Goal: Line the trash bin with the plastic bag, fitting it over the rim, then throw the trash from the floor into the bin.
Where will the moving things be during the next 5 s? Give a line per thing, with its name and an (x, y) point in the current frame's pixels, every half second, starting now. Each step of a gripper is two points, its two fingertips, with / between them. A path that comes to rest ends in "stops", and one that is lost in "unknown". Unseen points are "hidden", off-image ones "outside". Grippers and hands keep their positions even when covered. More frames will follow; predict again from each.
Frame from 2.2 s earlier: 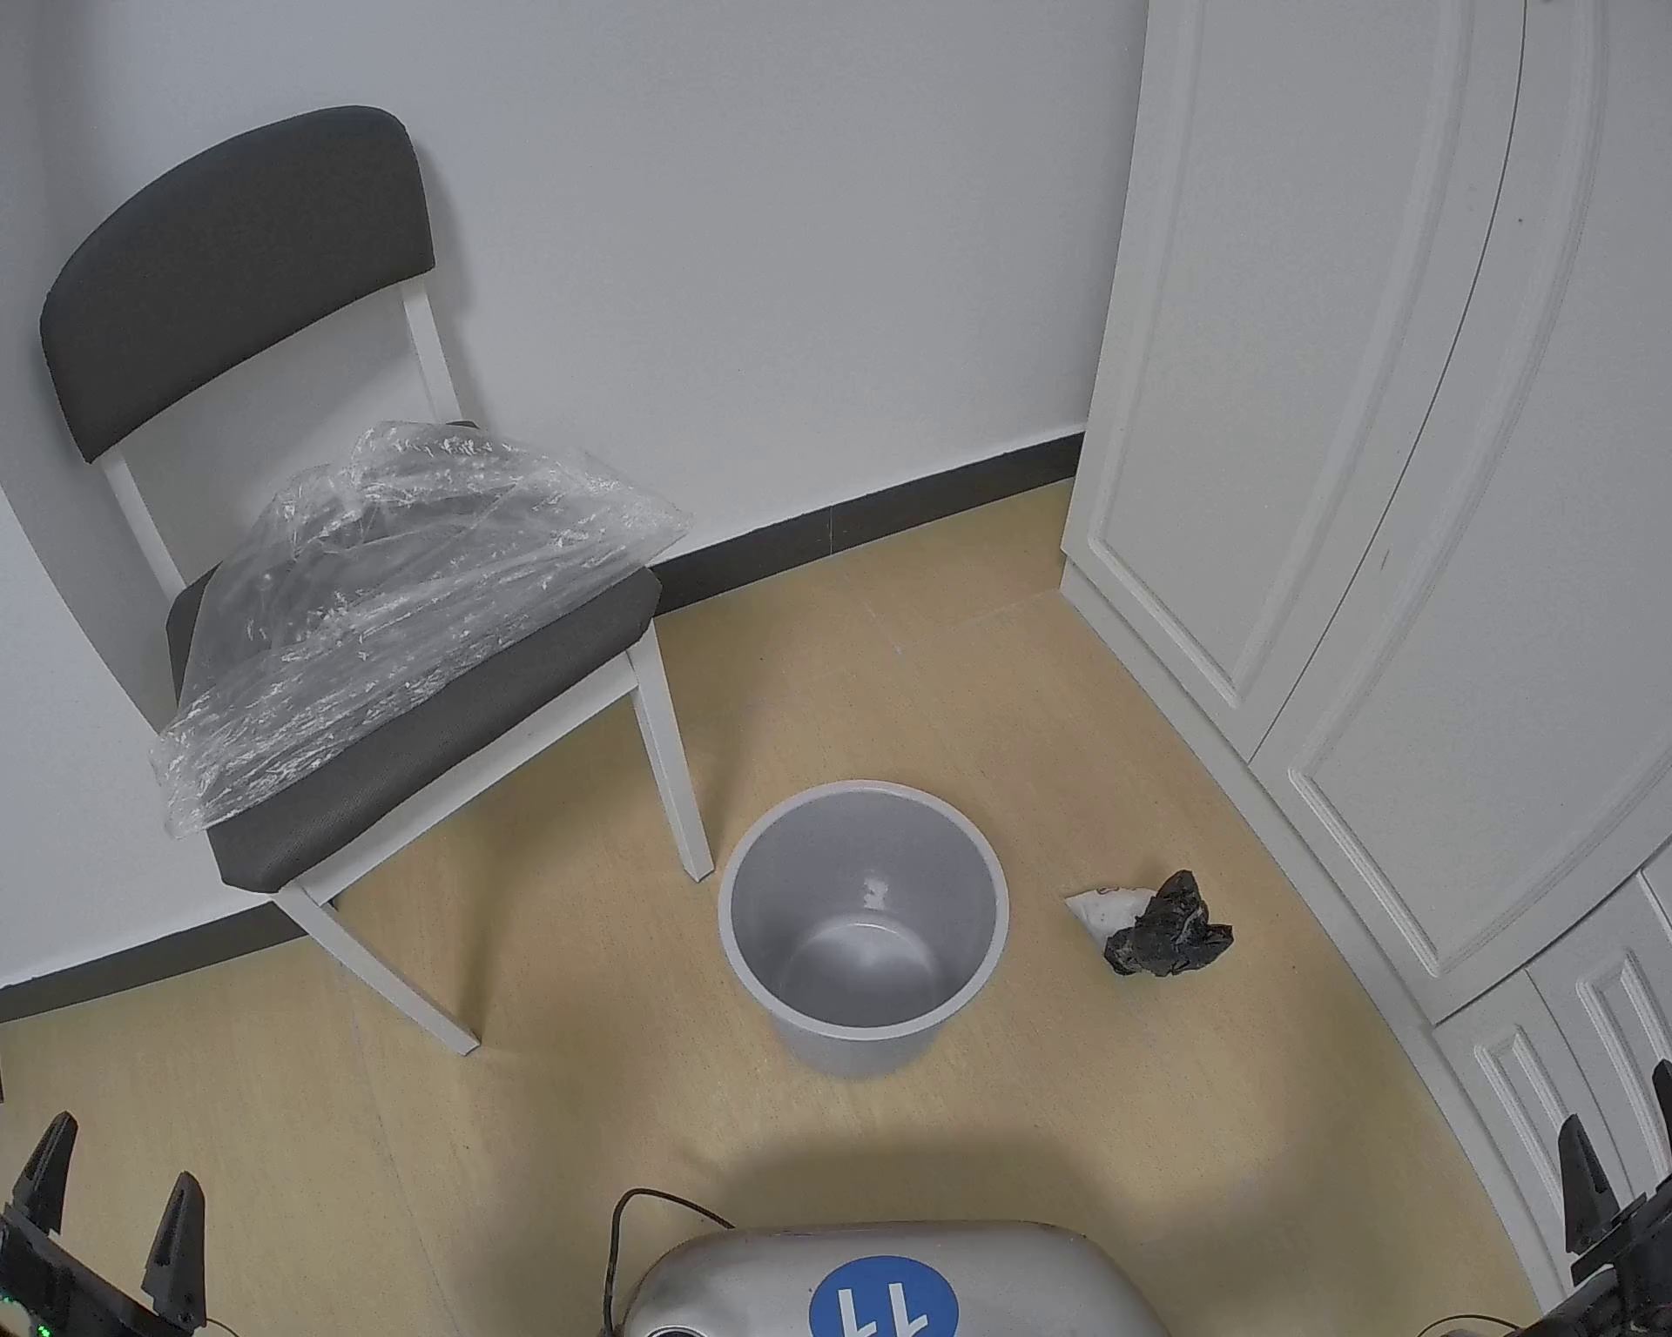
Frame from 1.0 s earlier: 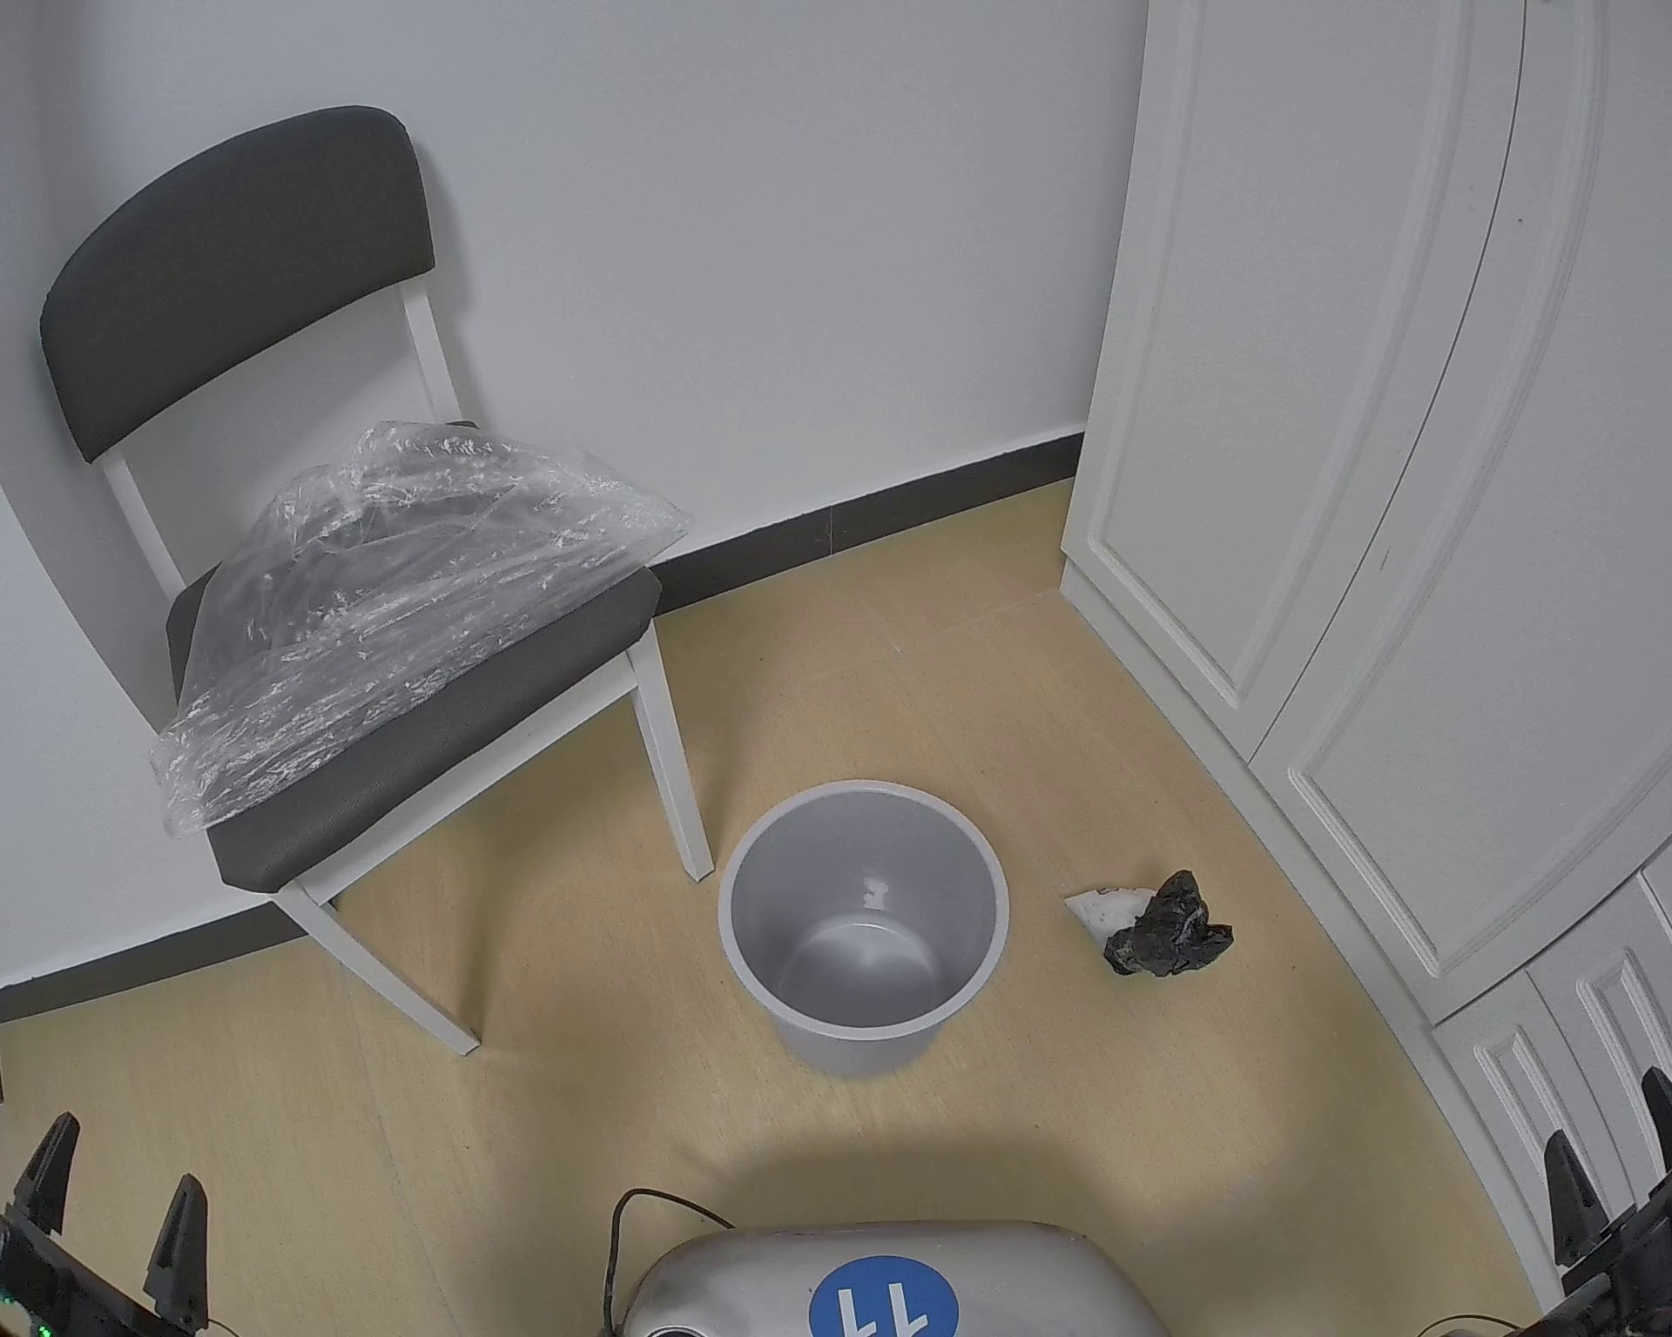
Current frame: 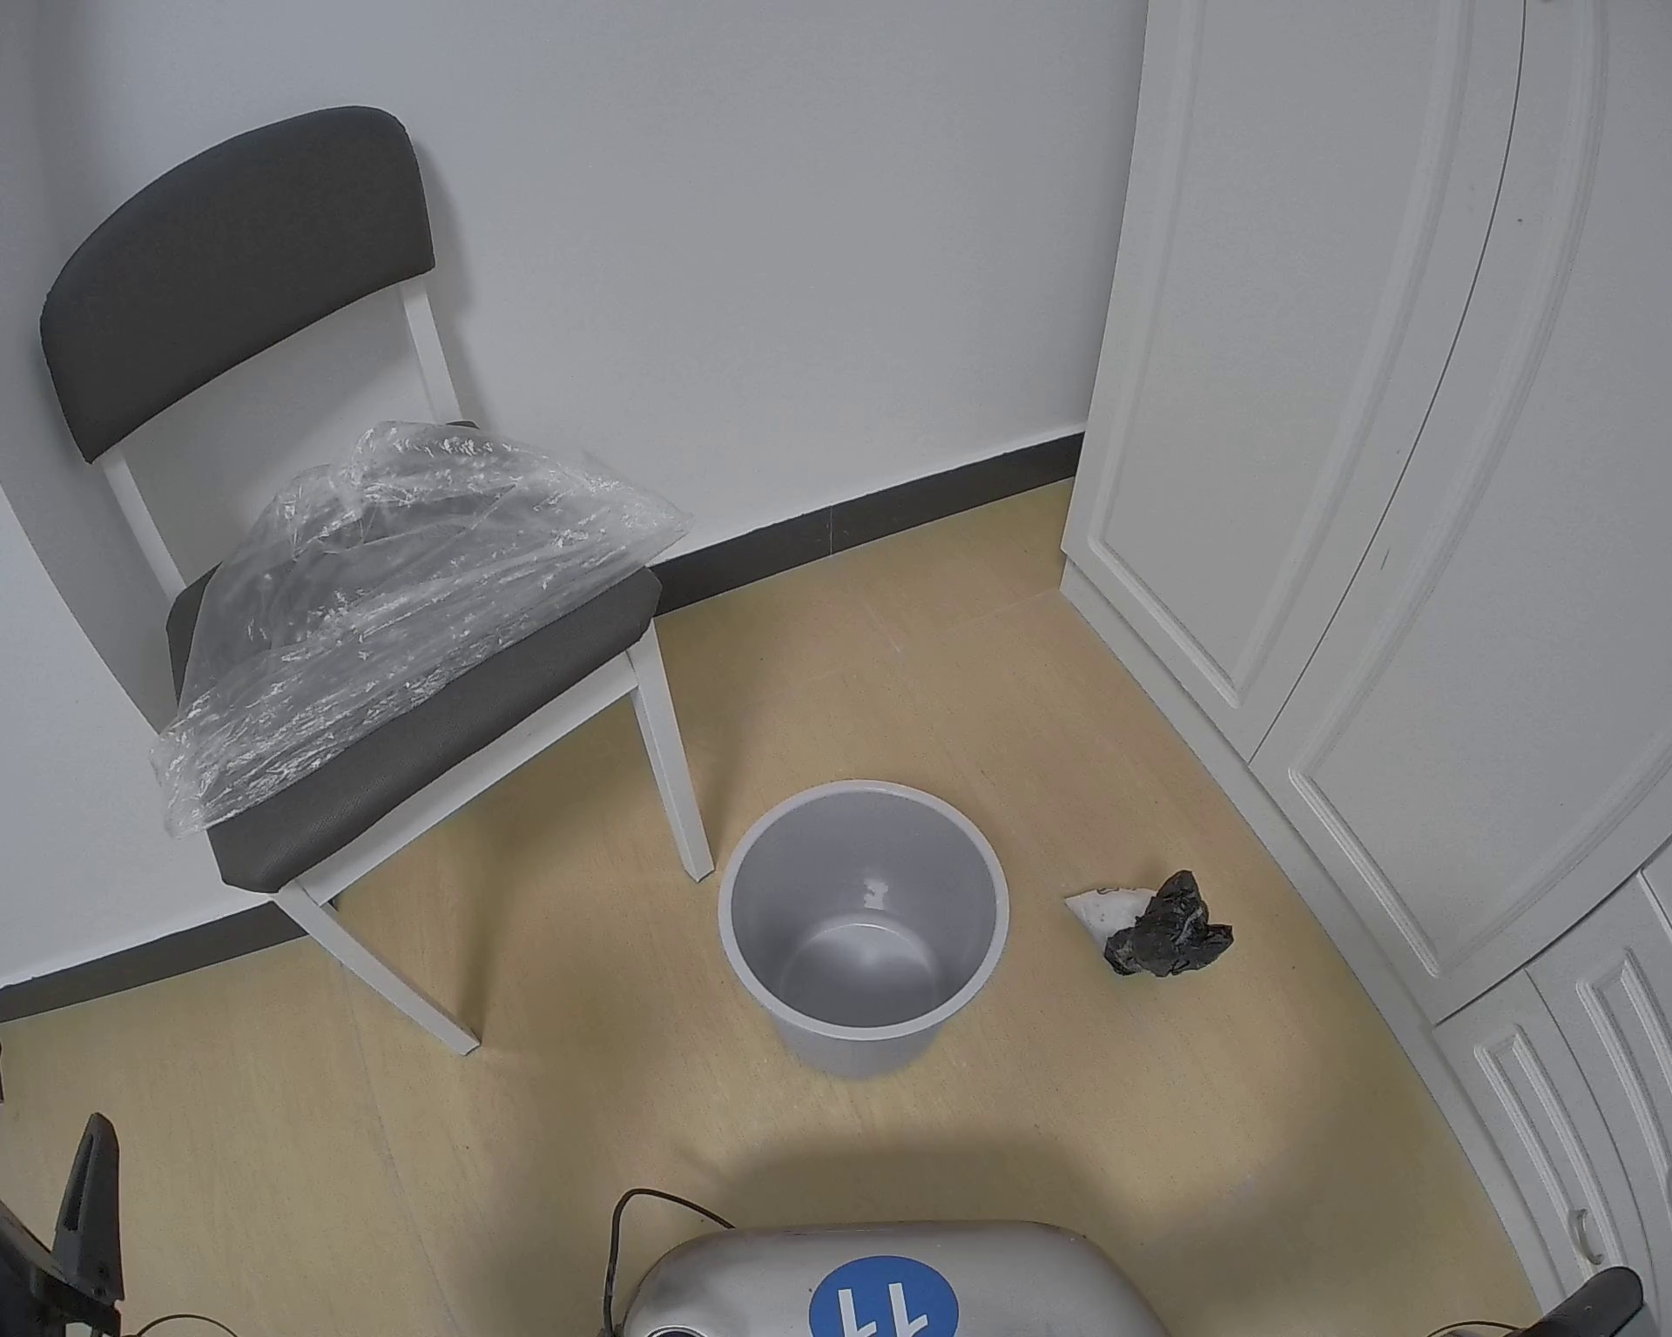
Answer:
robot's left gripper: outside/(98, 1115) outside/(113, 940) (14, 764)/(140, 841) (80, 759)/(193, 839) (102, 756)/(207, 831) (108, 713)/(208, 780) (70, 627)/(169, 681) (29, 573)/(132, 617) (51, 623)/(158, 668) (136, 700)/(245, 755) (165, 694)/(273, 746)
robot's right gripper: outside (1645, 619)/outside (1532, 577)/(1612, 622) (1487, 606)/(1574, 644) (1472, 619)/(1561, 655) (1478, 612)/(1566, 650) (1486, 597)/(1573, 638) stops

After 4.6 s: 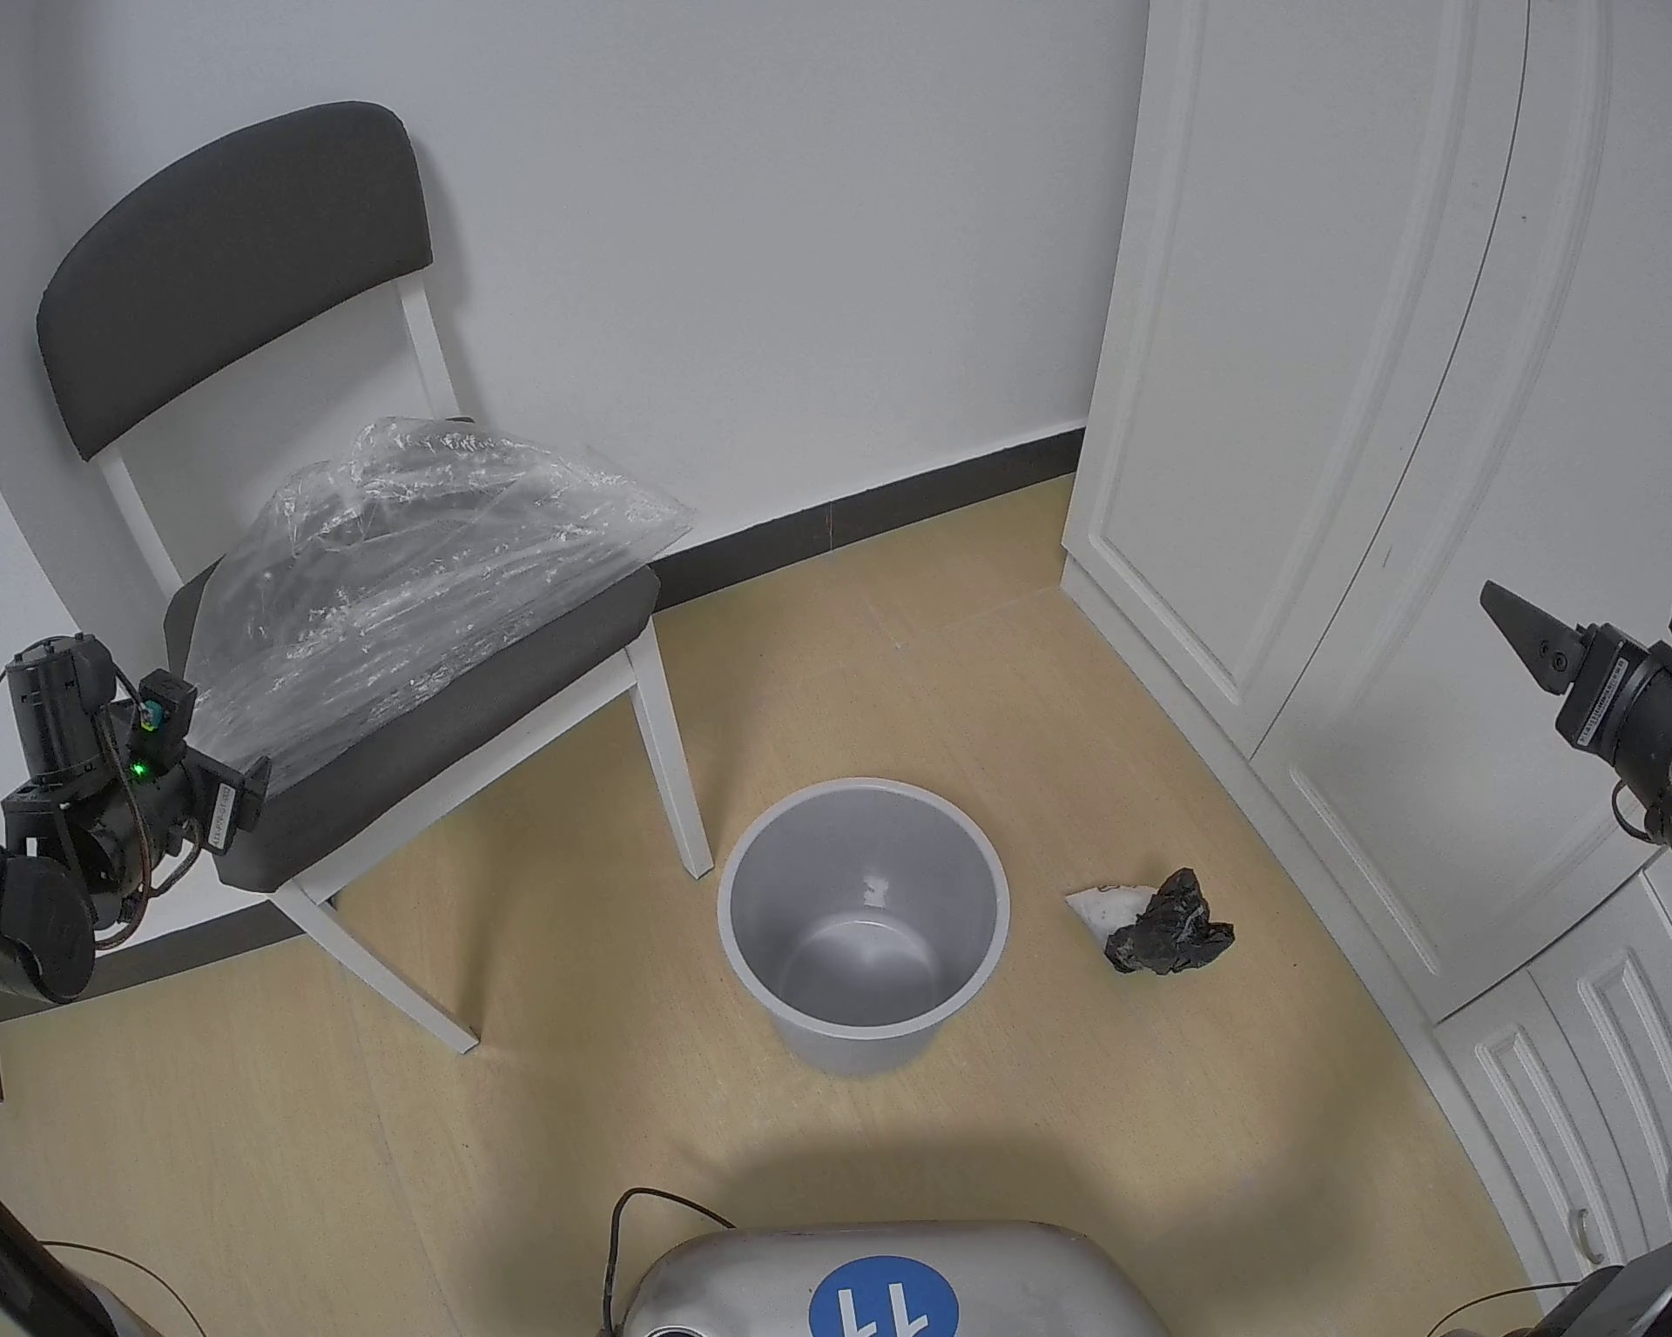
robot's left gripper: (149, 709)/(258, 764) (162, 684)/(271, 733) (156, 664)/(264, 710) (141, 644)/(249, 686) (145, 692)/(255, 741) (93, 749)/(193, 797) (91, 697)/(189, 740) (106, 659)/(206, 687) (179, 672)/(286, 708) (145, 641)/(249, 661) (168, 660)/(274, 678)

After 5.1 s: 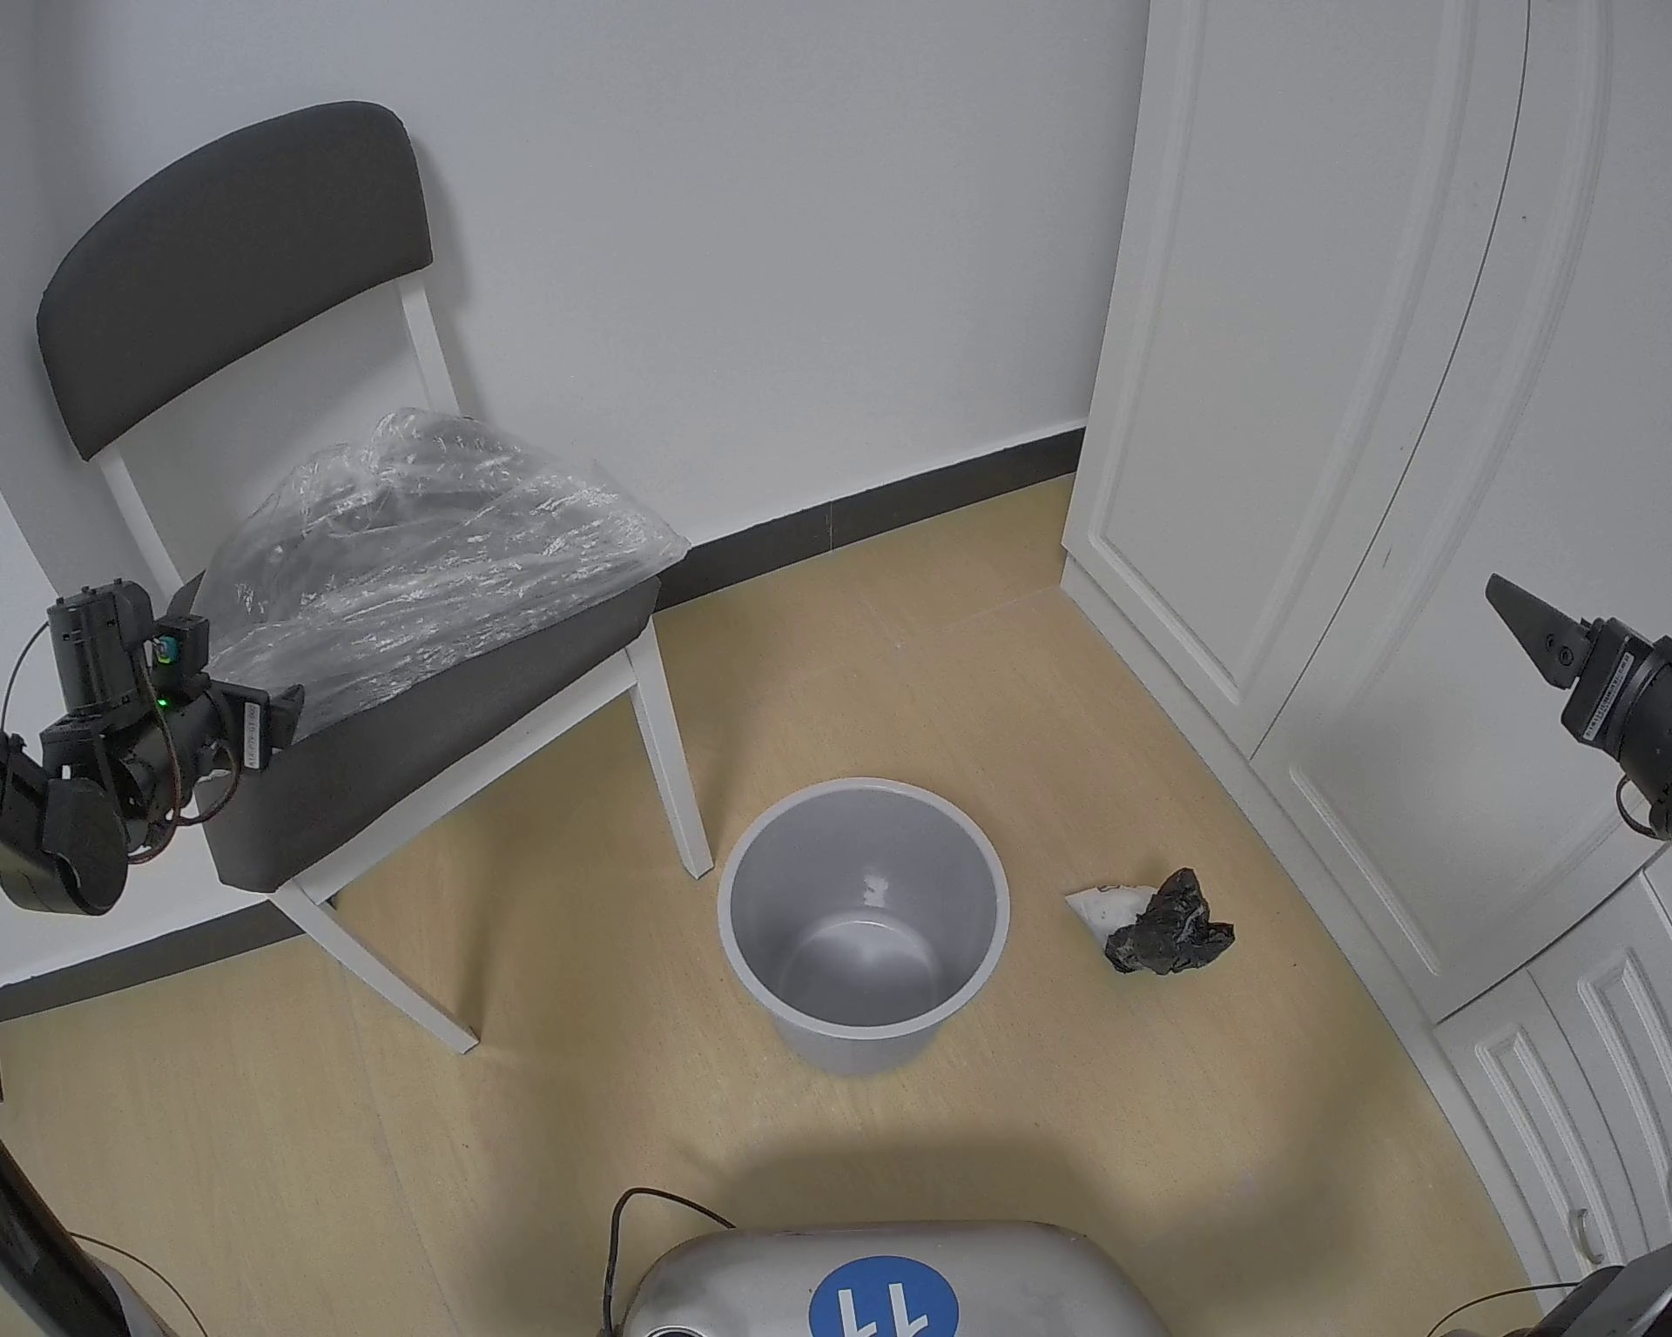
clear plastic bag: (407, 572) (410, 570) (410, 569) (408, 569) (437, 573) (498, 591) (573, 605) (655, 615) (707, 635) (735, 638) (759, 636)
robot's left gripper: (185, 672)/(292, 693) (200, 664)/(307, 685) (212, 656)/(318, 676) (265, 668)/(290, 672) (295, 633)/(301, 634) (378, 565)/(385, 565) (493, 456)/(501, 454) (594, 381)/(603, 378) (613, 374)/(621, 371) (656, 363)/(666, 360) (670, 315)/(681, 310)
robot's right gripper: (1496, 585)/(1581, 628) (1498, 583)/(1583, 626) (1499, 582)/(1583, 626) (1495, 585)/(1580, 629) (1485, 589)/(1572, 630) (1396, 631)/(1493, 656) (1099, 796)/(1232, 813) (958, 951)/(1108, 937) (926, 1012)/(1079, 987) (905, 1066)/(1057, 1032) (884, 1113)/(1037, 1072)

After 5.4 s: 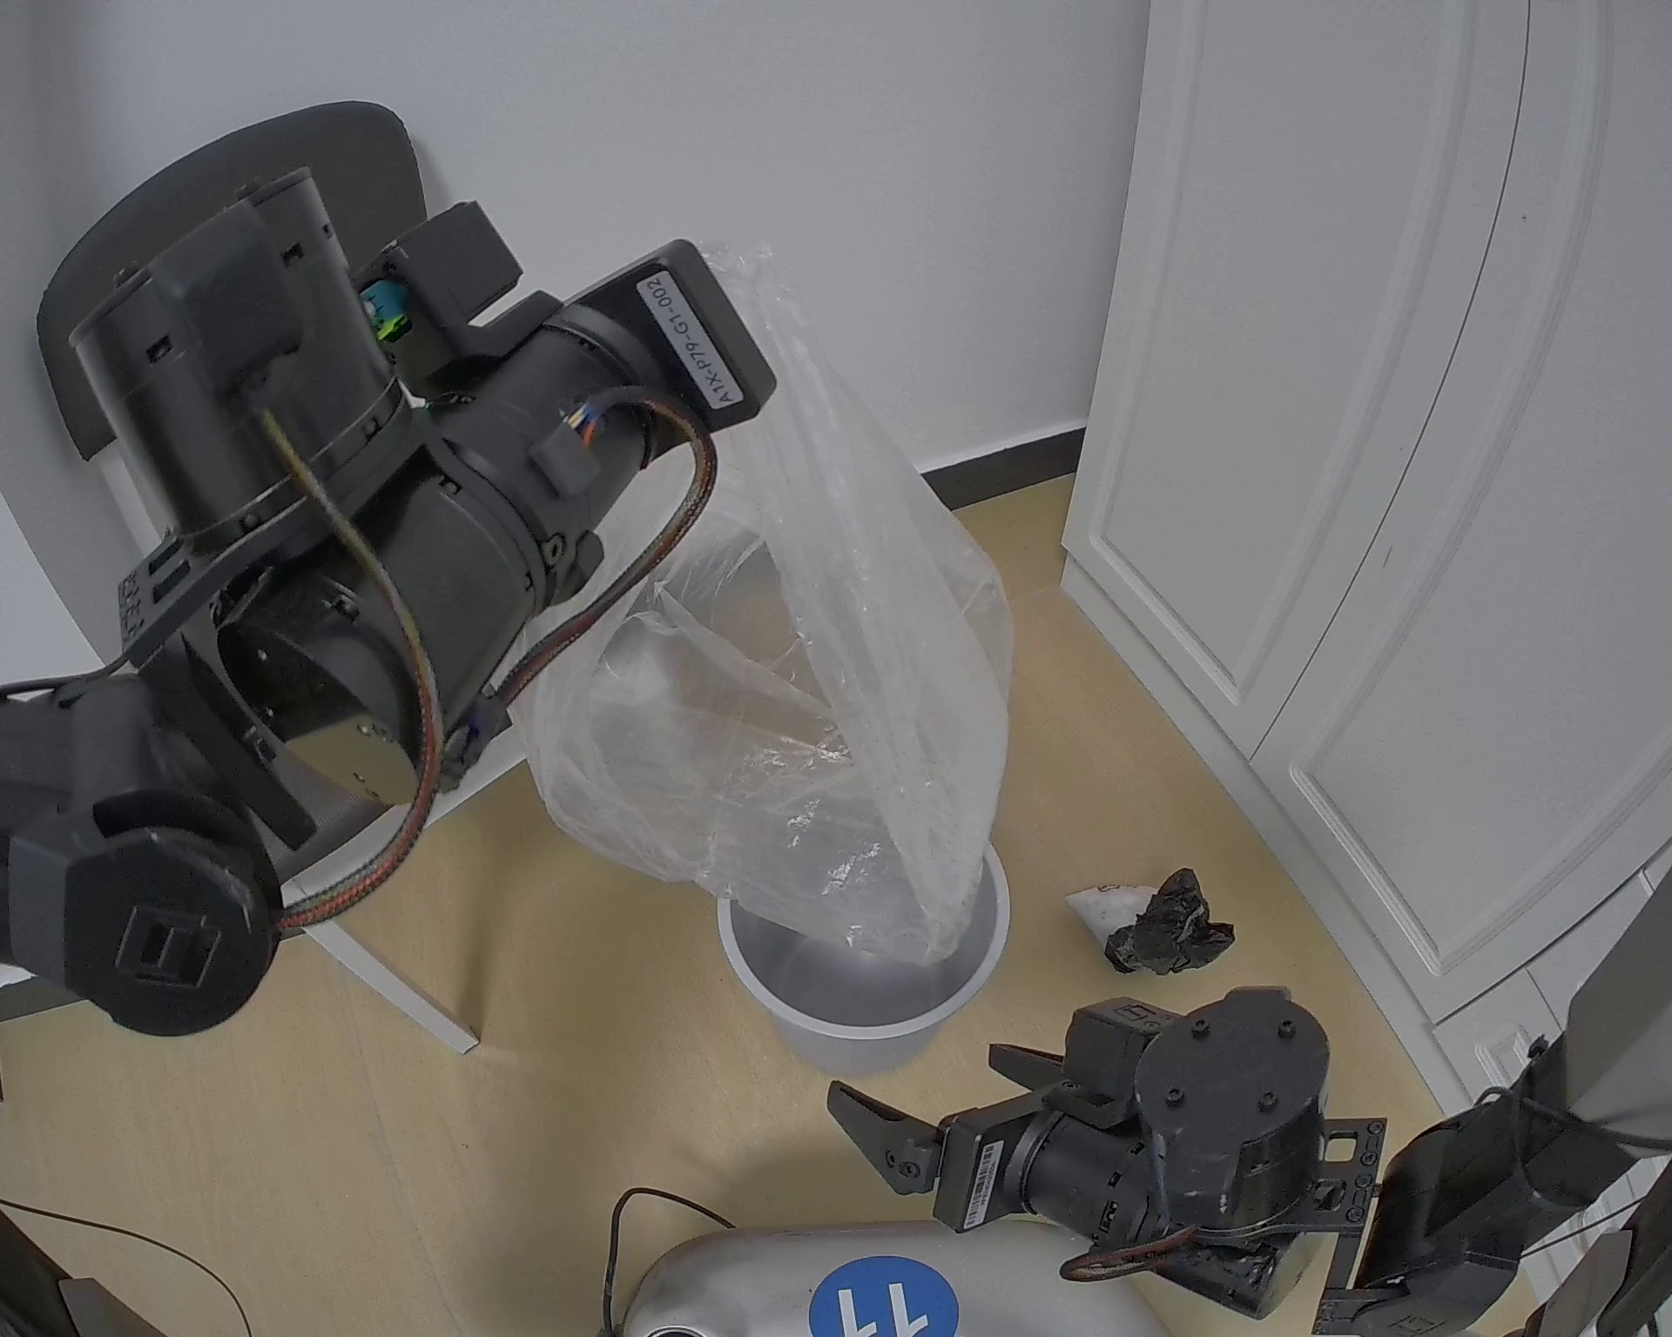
clear plastic bag: (778, 635) (796, 639) (814, 644) (818, 593) (818, 527) (823, 575) (815, 582) (819, 607) (843, 626) (863, 632) (886, 635)
robot's left gripper: (690, 282)/(701, 277) (717, 239)/(729, 232) (716, 226)/(729, 219) (706, 214)/(719, 207) (689, 194)/(701, 186) (713, 197)/(726, 189) (738, 202)/(752, 193) (792, 210)/(807, 202) (854, 219)/(871, 210) (882, 206)/(899, 196) (904, 219)/(922, 208)
robot's right gripper: (841, 1091)/(994, 1054) (822, 1112)/(970, 1074) (803, 1020)/(947, 1001) (854, 894)/(988, 908) (962, 766)/(1078, 806) (847, 899)/(970, 924) (878, 847)/(989, 889) (789, 959)/(910, 983) (795, 899)/(913, 935) (792, 897)/(912, 932) (859, 891)/(871, 895)

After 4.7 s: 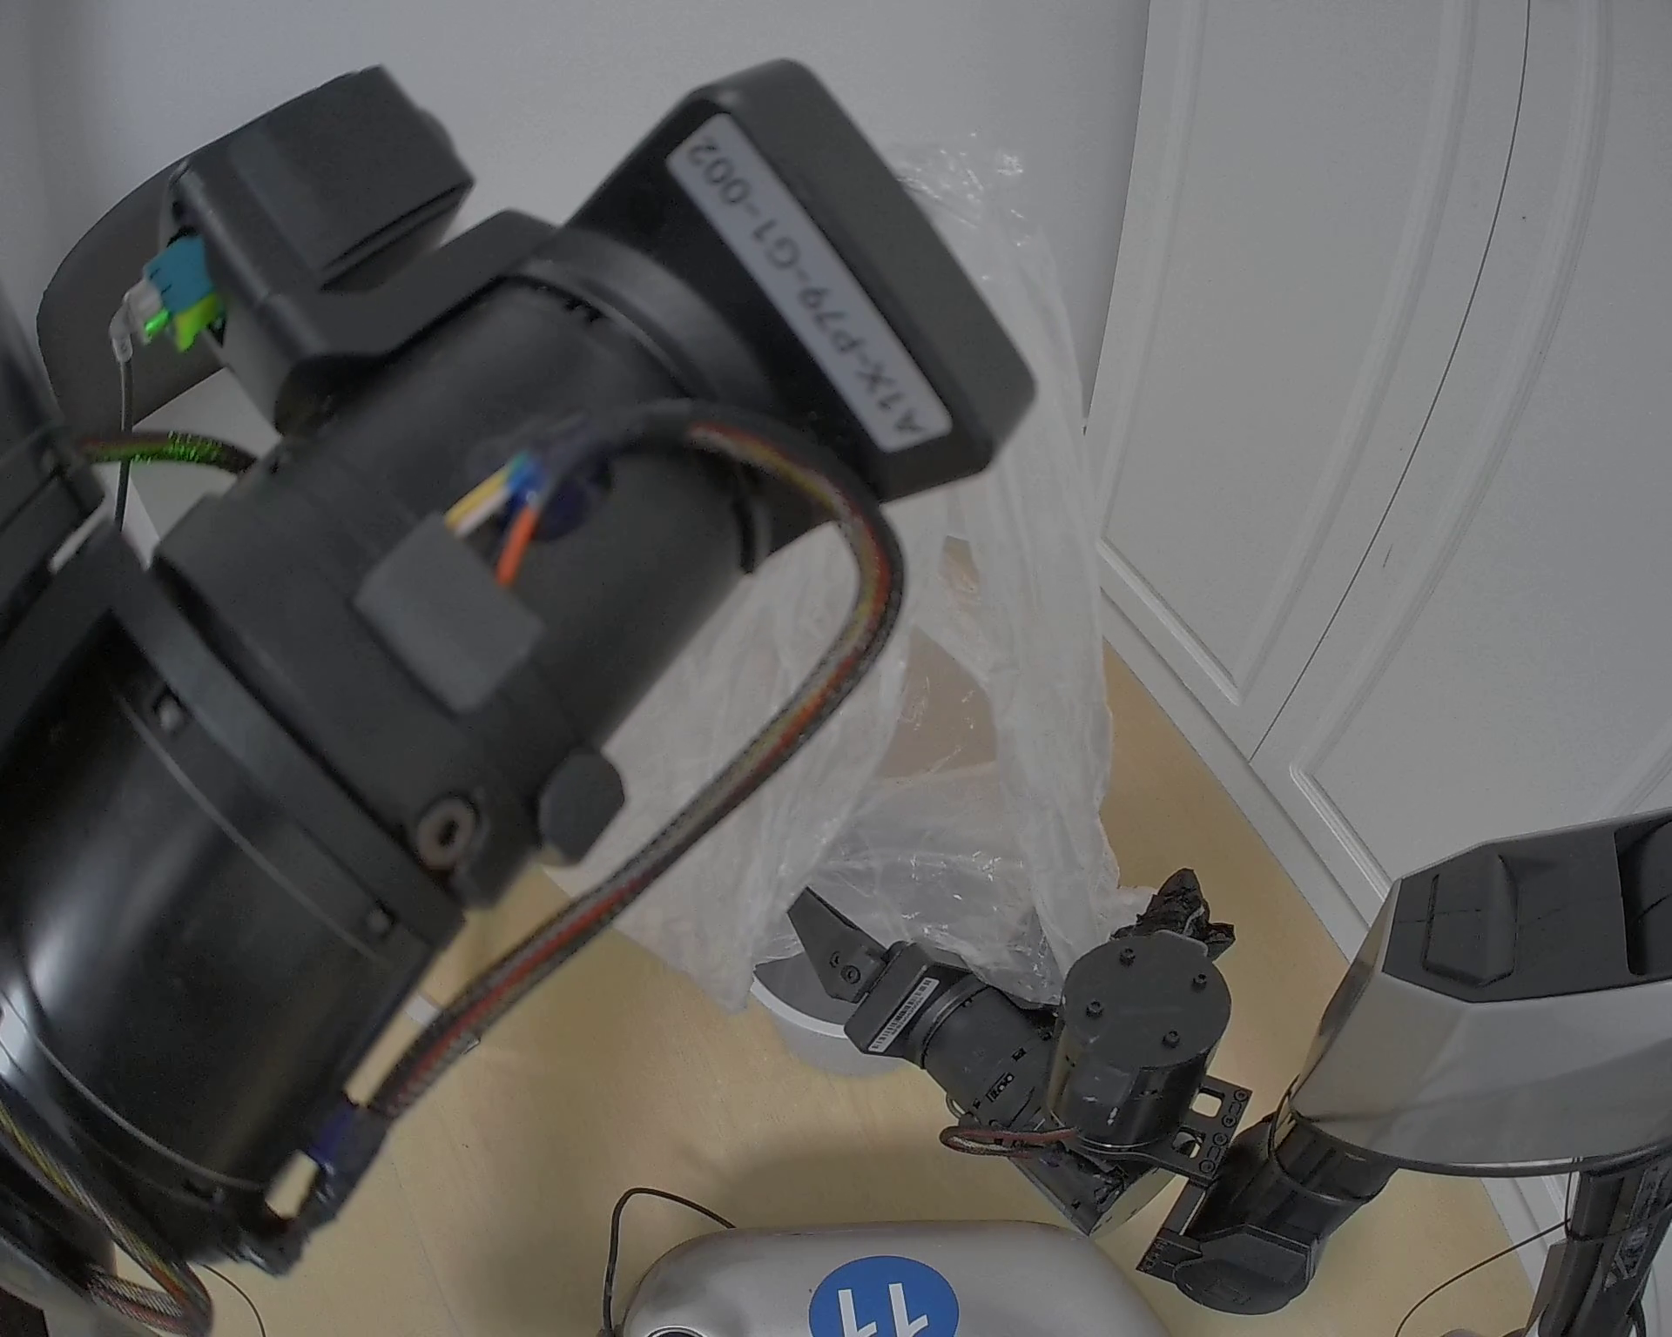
clear plastic bag: (867, 635) (895, 637) (920, 663) (952, 715) (992, 759) (984, 764) (990, 827) (990, 828) (977, 716) (972, 708) (972, 729)
robot's left gripper: (891, 211)/(908, 201) (895, 252)/(912, 243) (757, 400)/(771, 396) (668, 476)/(681, 475) (630, 568)/(642, 569) (603, 609)/(614, 611) (668, 693)/(678, 695) (653, 687)/(662, 689) (571, 564)/(581, 566) (541, 589)/(550, 590) (539, 583)/(547, 584)
robot's right gripper: (795, 890)/(912, 925) (902, 842)/(909, 844) (1050, 755)/(1057, 756) (1138, 889)/(1145, 888) (1242, 862)/(1249, 861) (1275, 844)/(1281, 843) (1245, 890)/(1250, 889) (1249, 890)/(1255, 888) (1321, 811)/(1327, 809) (1363, 782)/(1369, 781) (1362, 788)/(1368, 787)

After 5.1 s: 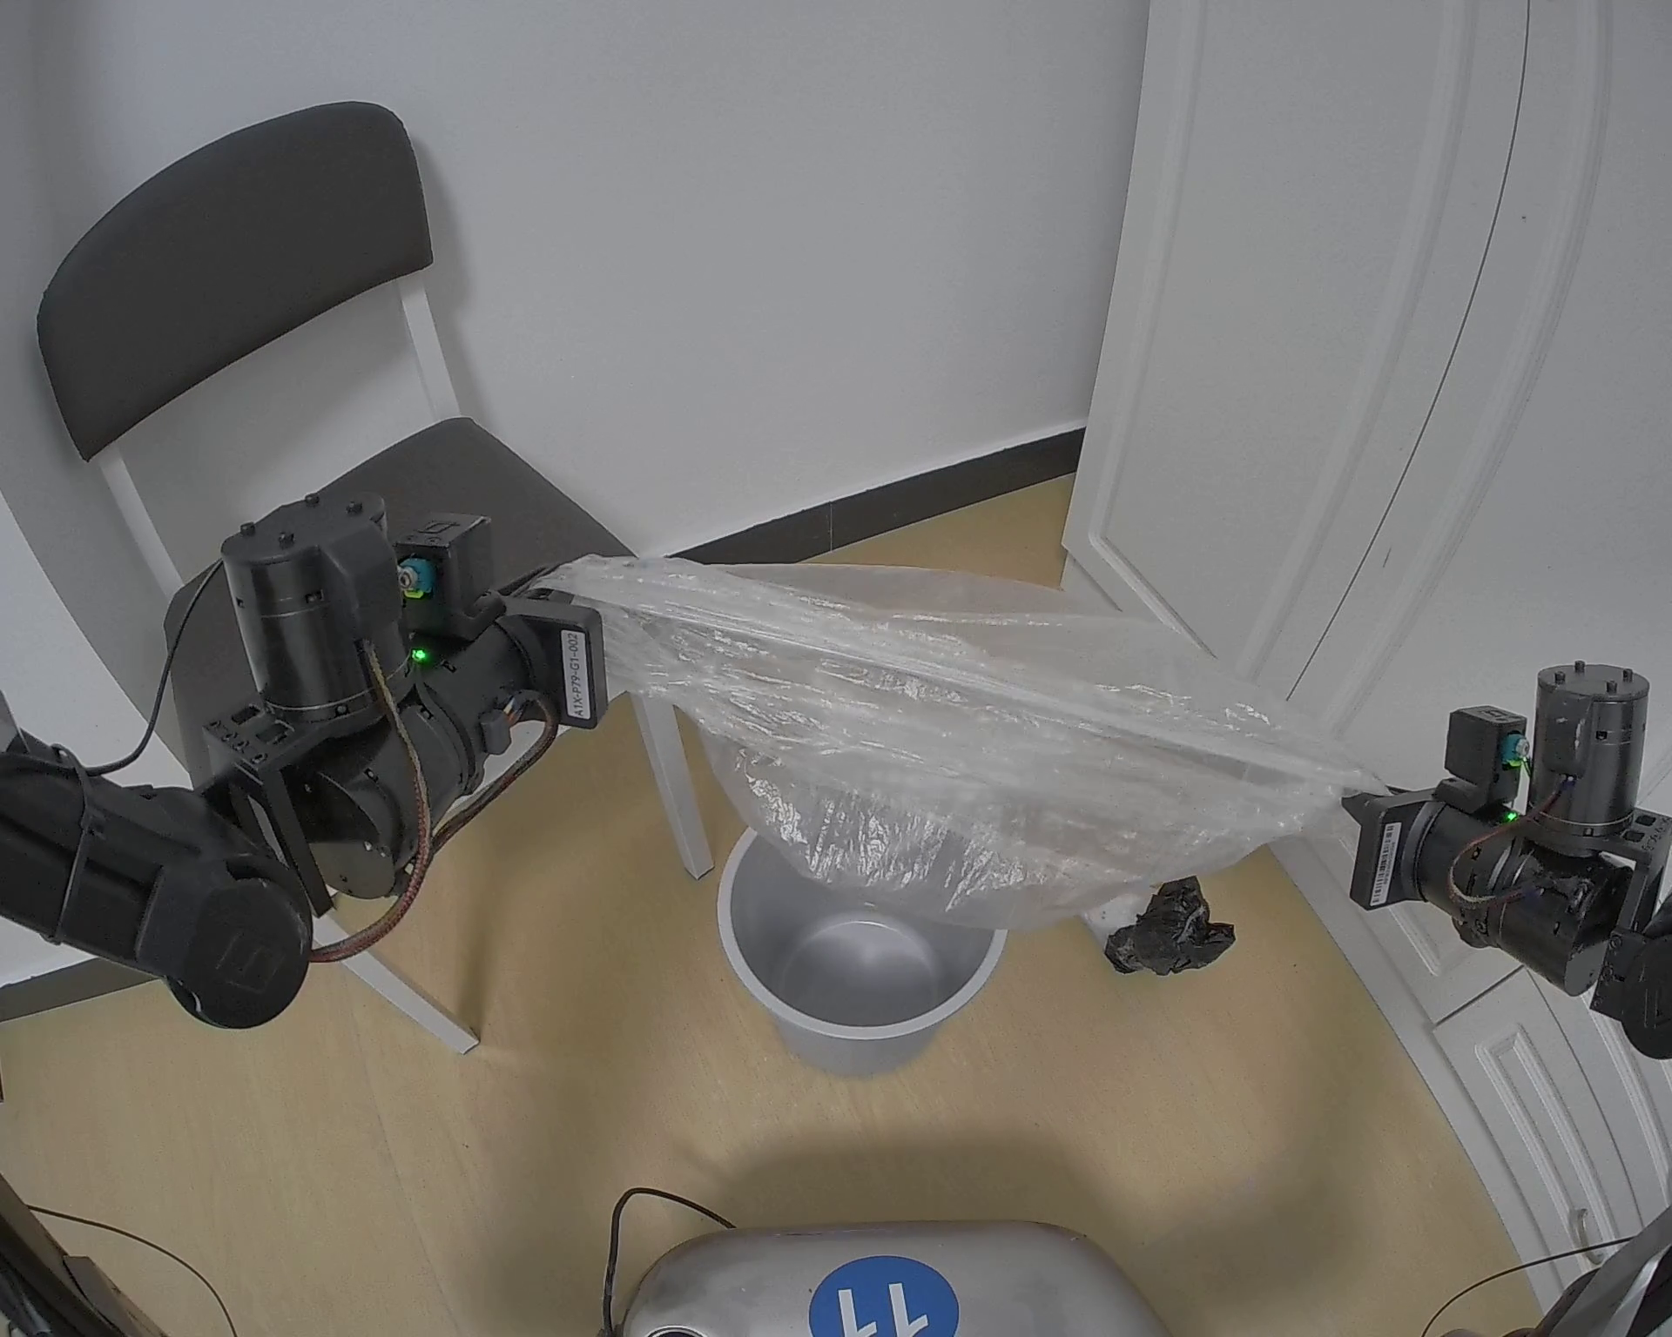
clear plastic bag: (972, 734) (972, 762) (945, 811) (917, 860) (913, 839) (915, 801) (917, 762) (911, 794) (905, 824) (899, 845) (894, 849)
robot's left gripper: (557, 577)/(566, 578) (757, 618)/(767, 620) (838, 699)/(848, 702) (833, 712)/(843, 715) (584, 639)/(592, 641) (527, 643)/(535, 645) (532, 629)/(539, 631) (654, 617)/(662, 619) (739, 680)/(747, 683) (746, 706)/(755, 709) (739, 664)/(747, 665)
robot's right gripper: (1349, 791)/(1356, 790) (1223, 751)/(1230, 749) (1096, 769)/(1104, 767) (1074, 846)/(1081, 844) (1246, 788)/(1252, 786) (1292, 789)/(1298, 787) (1291, 774)/(1297, 772) (1195, 773)/(1201, 771) (1111, 825)/(1117, 822) (1101, 855)/(1107, 852) (1078, 835)/(1083, 833)

